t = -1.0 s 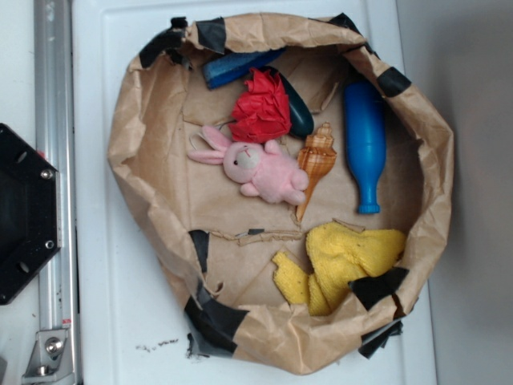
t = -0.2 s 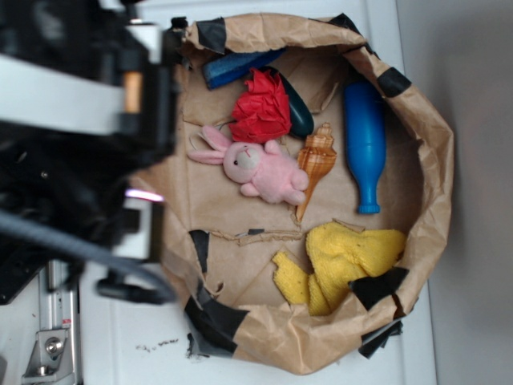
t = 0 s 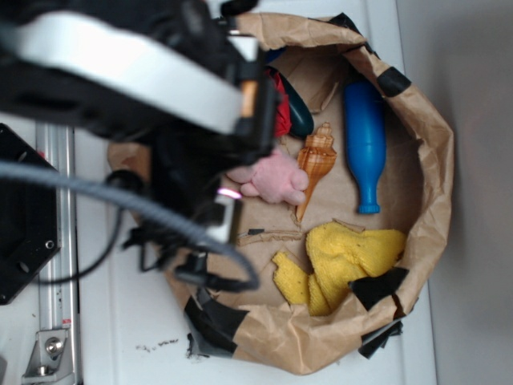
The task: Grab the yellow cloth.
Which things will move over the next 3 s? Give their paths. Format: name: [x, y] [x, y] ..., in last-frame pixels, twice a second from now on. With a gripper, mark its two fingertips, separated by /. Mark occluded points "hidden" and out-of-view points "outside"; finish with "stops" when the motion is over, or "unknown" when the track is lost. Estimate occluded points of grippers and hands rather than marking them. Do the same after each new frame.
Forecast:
yellow cloth: [338, 264] [338, 264] [338, 267] [342, 285] [350, 285] [364, 259] hidden
blue plastic bottle: [365, 143] [365, 143] [365, 143] [359, 137] stops
black robot gripper: [215, 197]/[242, 108] [290, 185]/[334, 132] [306, 261]/[377, 237] [316, 280]/[370, 263] [328, 284]/[366, 272] [343, 265]/[368, 254] [348, 255]/[374, 244]

